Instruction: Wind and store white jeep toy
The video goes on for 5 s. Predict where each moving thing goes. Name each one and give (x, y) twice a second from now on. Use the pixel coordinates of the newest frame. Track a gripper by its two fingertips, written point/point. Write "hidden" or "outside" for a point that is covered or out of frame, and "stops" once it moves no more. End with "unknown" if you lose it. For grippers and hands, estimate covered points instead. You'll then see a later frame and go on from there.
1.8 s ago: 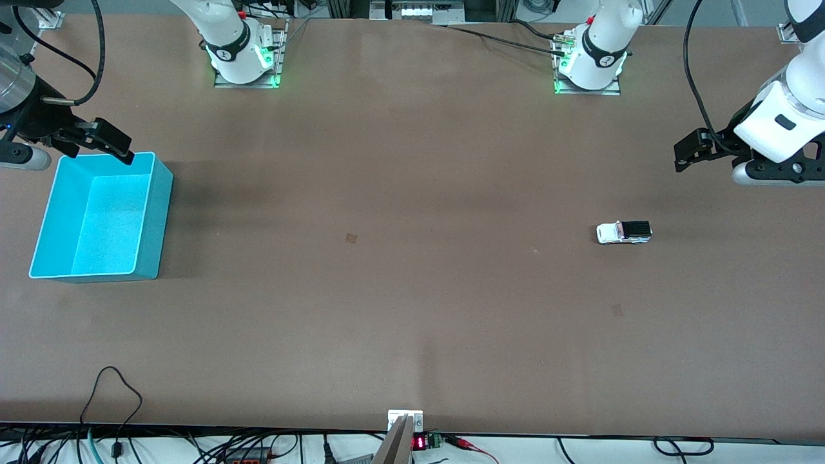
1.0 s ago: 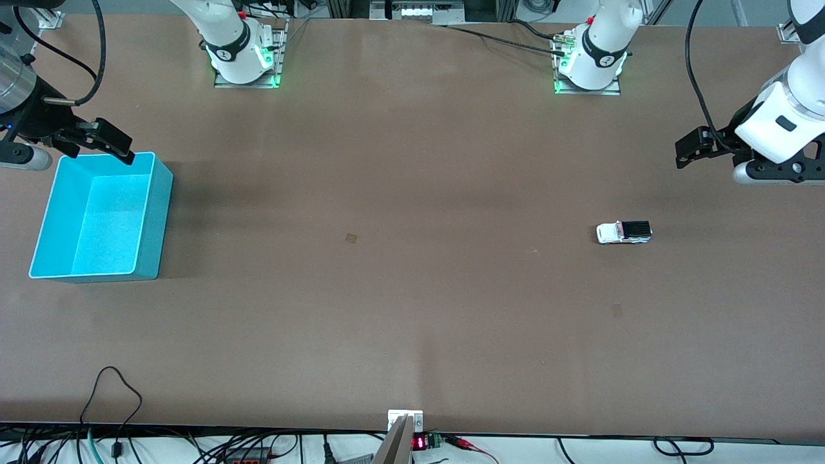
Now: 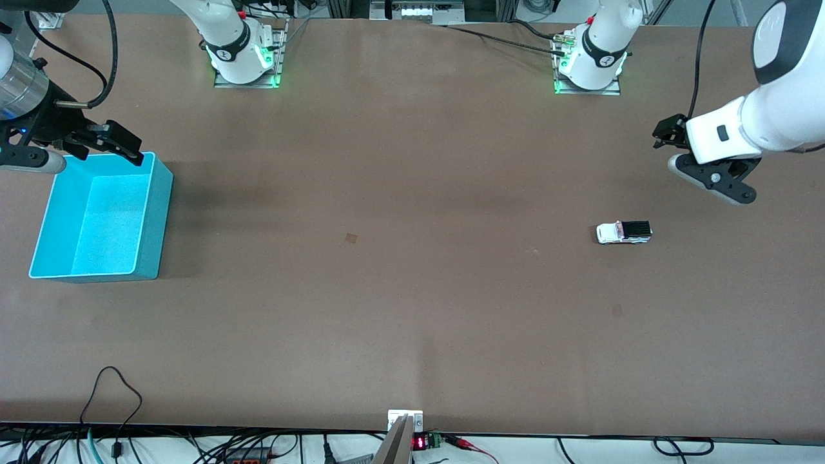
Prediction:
white toy jeep: (624, 232) (624, 232) (624, 232) (624, 232) (623, 232) (621, 232) (620, 232) (659, 234) (698, 236) (711, 236) (709, 236)
robot's left gripper: (659, 144)/(701, 166) (647, 183)/(675, 213) (631, 200)/(644, 233) (634, 213)/(642, 245) (630, 215)/(636, 243) (626, 224)/(629, 240) (623, 224)/(626, 240) (653, 226)/(655, 243) (705, 228)/(708, 245) (716, 228)/(720, 245) (714, 226)/(718, 245)

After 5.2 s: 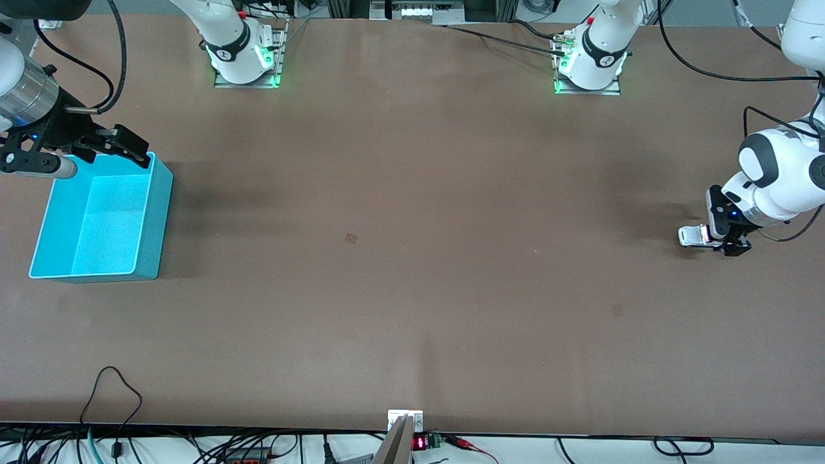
white toy jeep: (706, 236) (676, 236) (617, 234) (533, 232) (438, 229) (342, 226) (258, 223) (209, 221) (188, 220) stops
robot's left gripper: (712, 219)/(717, 248) (721, 206)/(726, 240) (720, 200)/(732, 239) (709, 194)/(736, 231) (683, 187)/(731, 208) (695, 185)/(749, 184) (688, 173)/(737, 171) stops
robot's right gripper: (94, 158)/(144, 162) (94, 158)/(144, 162) (94, 158)/(144, 162) (94, 158)/(144, 162) (94, 158)/(144, 163) (94, 158)/(144, 163) (94, 158)/(144, 162) (92, 158)/(141, 162) (91, 157)/(141, 162) (93, 167)/(142, 155) (119, 207)/(145, 174)

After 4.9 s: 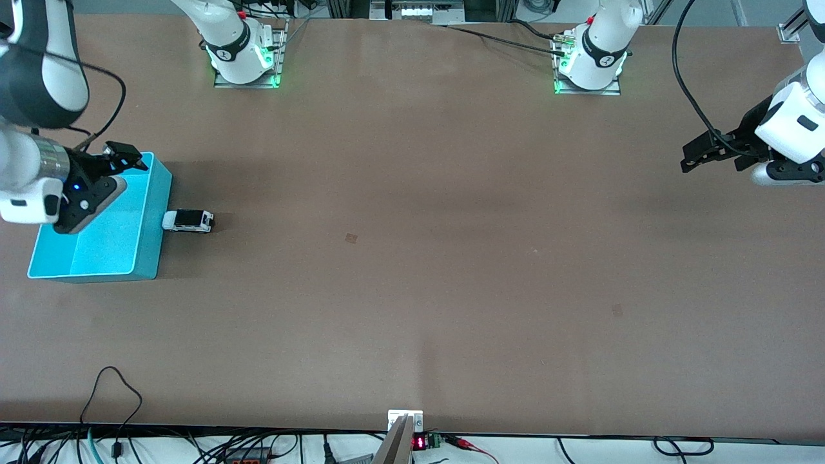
white toy jeep: (188, 220) (188, 220) (188, 220) (188, 220) (183, 232) (177, 244) (155, 237) (121, 219) (88, 201) (100, 198) (101, 204)
robot's right gripper: (110, 196)/(142, 166) (152, 228)/(167, 193) (179, 229)/(192, 197) (181, 234)/(194, 204) (187, 232)/(194, 214) (178, 254)/(187, 235) (144, 255)/(160, 237) (97, 237)/(119, 226) (78, 209)/(98, 206) (90, 202)/(109, 201) (92, 209)/(111, 209)

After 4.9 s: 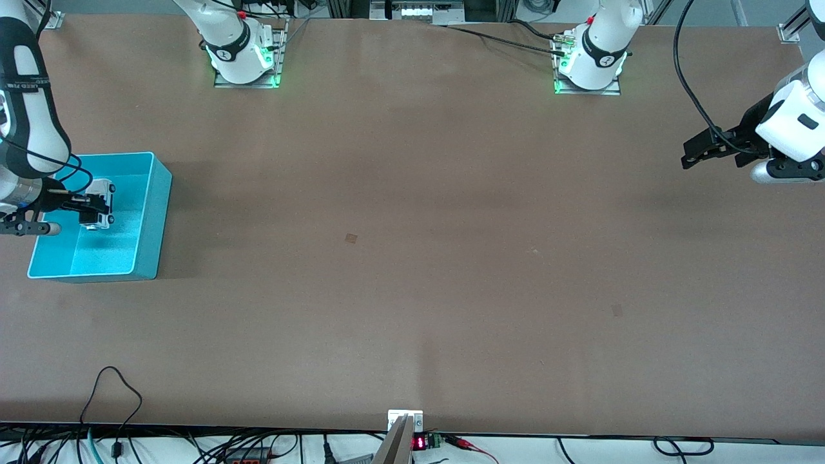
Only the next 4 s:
white toy jeep: (97, 204) (113, 205) (118, 205) stops
robot's right gripper: (87, 209)/(107, 209) (105, 208)/(124, 209) (110, 209)/(128, 209) (105, 209)/(131, 210) (82, 214)/(116, 215) (54, 222)/(95, 217) (73, 218)/(119, 209) (76, 183)/(125, 175) (82, 157)/(132, 154)

